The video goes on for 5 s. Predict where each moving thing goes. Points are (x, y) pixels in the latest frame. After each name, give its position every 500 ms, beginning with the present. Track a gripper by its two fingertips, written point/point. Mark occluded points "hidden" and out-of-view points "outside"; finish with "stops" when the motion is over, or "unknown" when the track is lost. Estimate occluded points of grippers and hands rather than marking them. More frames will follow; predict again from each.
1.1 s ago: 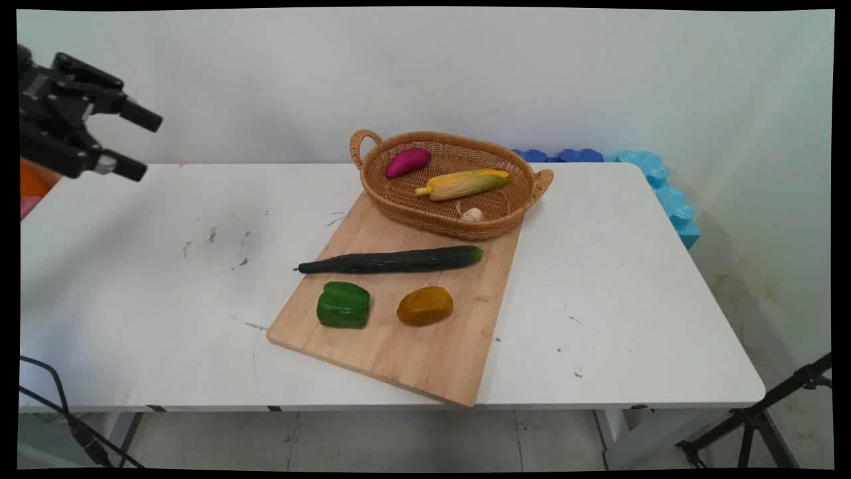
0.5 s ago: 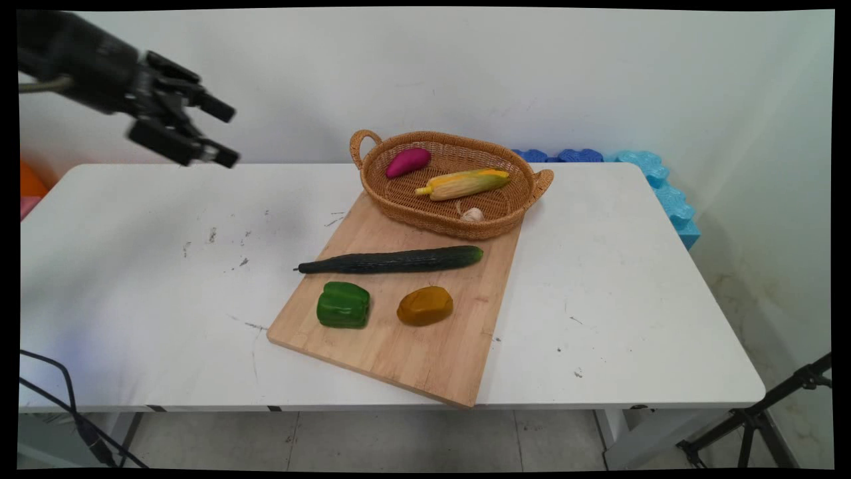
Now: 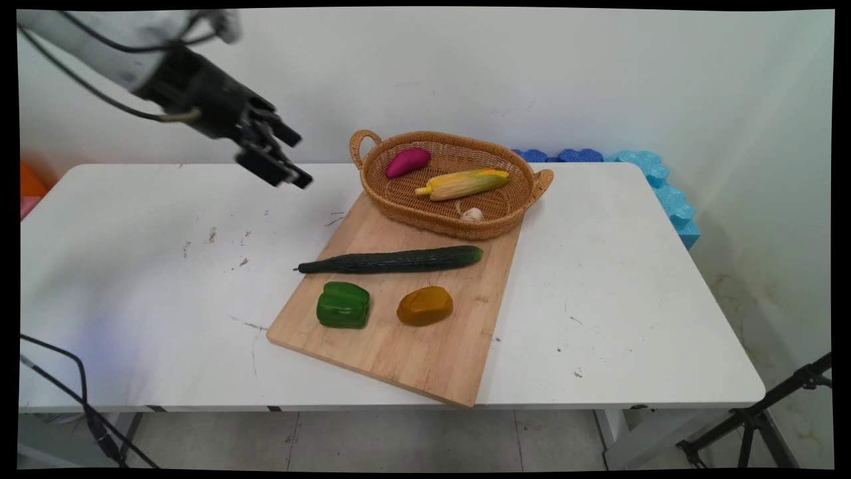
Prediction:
long dark green cucumber: (392, 261) (392, 261) (392, 261) (392, 261) (392, 261) (392, 260) (392, 257) (391, 250) (391, 218) (390, 174) (387, 142)
black robot gripper: (310, 182)/(299, 141) (348, 214)/(338, 175) (374, 243)/(365, 204) (386, 261)/(380, 223) (389, 269)/(387, 235) (391, 270)/(390, 247) (391, 265)/(391, 250) (389, 258)/(390, 243) (387, 224)/(388, 210) (387, 177)/(388, 165) (387, 144)/(389, 134)

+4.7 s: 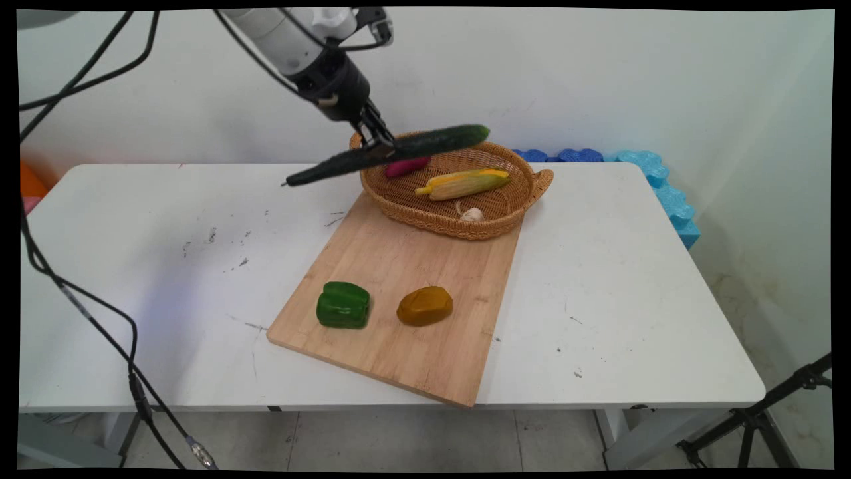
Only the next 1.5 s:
long dark green cucumber: (390, 152) (385, 134) (386, 142) (388, 150)
black robot gripper: (387, 153)/(388, 142) (387, 136)/(390, 126) (391, 143)/(393, 133) (395, 152)/(396, 141)

